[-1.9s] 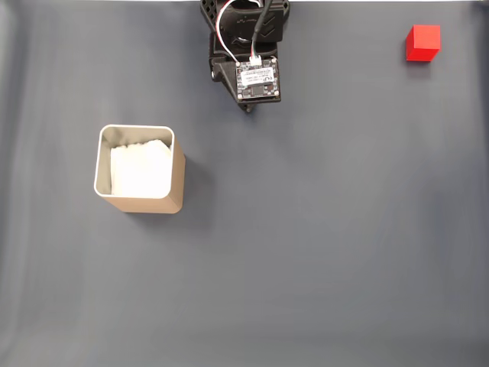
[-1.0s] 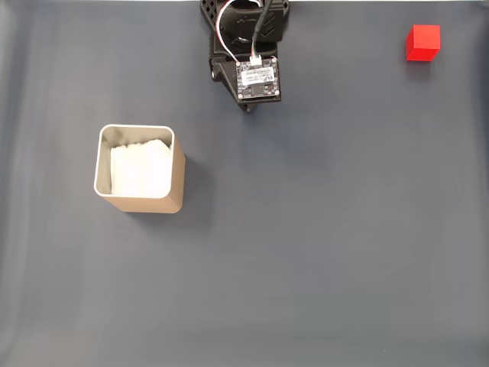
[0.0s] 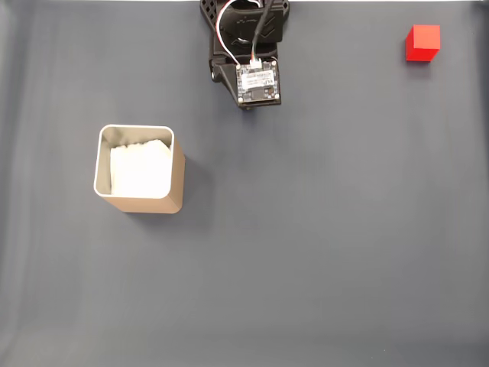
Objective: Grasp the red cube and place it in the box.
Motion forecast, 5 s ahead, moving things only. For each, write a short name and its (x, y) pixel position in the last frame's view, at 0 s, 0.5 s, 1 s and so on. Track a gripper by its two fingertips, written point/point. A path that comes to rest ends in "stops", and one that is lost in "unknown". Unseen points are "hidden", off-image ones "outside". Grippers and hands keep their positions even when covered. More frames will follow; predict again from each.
black robot gripper: (244, 109)/(248, 109) (242, 127)/(246, 127) (246, 137)/(251, 138) (271, 129)/(277, 128) (319, 106)/(325, 103) (368, 67)/(374, 62) (385, 33)/(390, 27) (387, 36)/(392, 25) (394, 40)/(398, 21) (408, 44)/(410, 11) (410, 53)/(413, 10)

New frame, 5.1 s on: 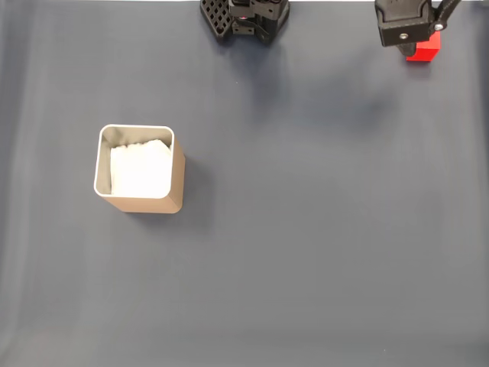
black robot gripper: (410, 55)/(413, 11) (416, 63)/(418, 15) (427, 66)/(426, 17) (434, 64)/(432, 16) (430, 60)/(428, 13) (414, 59)/(416, 14) (415, 63)/(418, 17) (421, 67)/(423, 20) (424, 68)/(426, 21) (421, 65)/(424, 21) (416, 62)/(421, 20)

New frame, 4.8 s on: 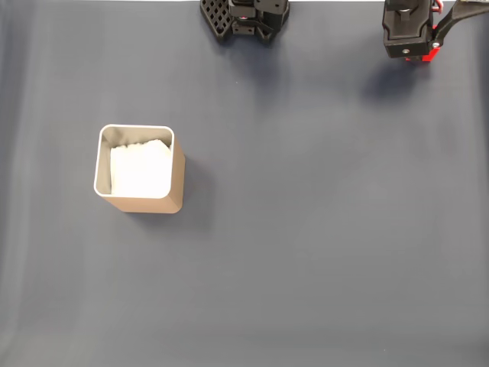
red cube: (423, 43) (422, 43) (422, 43) (421, 43) (422, 47) (423, 57) (423, 68) (419, 77) (393, 89) (354, 115) (300, 142)
black robot gripper: (416, 63)/(421, 20) (414, 61)/(420, 20) (412, 61)/(420, 22) (412, 61)/(421, 28) (413, 63)/(424, 36) (410, 73)/(425, 47) (407, 83)/(427, 58) (400, 93)/(425, 68) (372, 105)/(401, 81) (332, 127)/(367, 107) (279, 148)/(320, 140)

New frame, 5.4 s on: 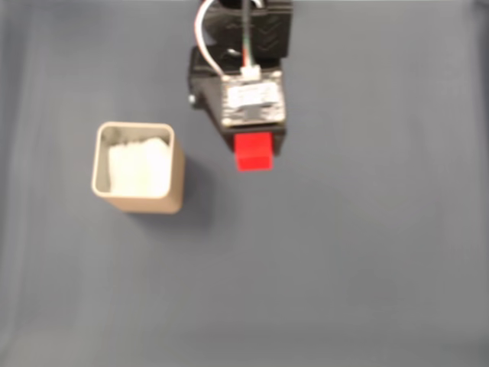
red cube: (253, 150) (202, 148) (159, 148) (145, 151) (131, 155) (122, 156) (132, 165) (142, 174) stops
black robot gripper: (234, 151)/(277, 154) (184, 150)/(226, 158) (141, 148)/(183, 161) (129, 149)/(169, 166) (117, 150)/(156, 171) (109, 149)/(146, 173) (110, 149)/(161, 178) (111, 149)/(176, 182) (111, 150)/(177, 183) (120, 150)/(127, 156) (173, 154)/(180, 156)

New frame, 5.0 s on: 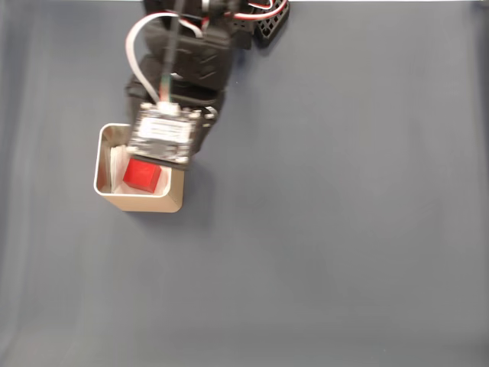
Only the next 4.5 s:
black robot gripper: (173, 154)/(180, 156) (202, 143)/(208, 144) (231, 131)/(237, 132) (244, 122)/(249, 122) (245, 115)/(249, 115) (247, 113)/(251, 113) stops

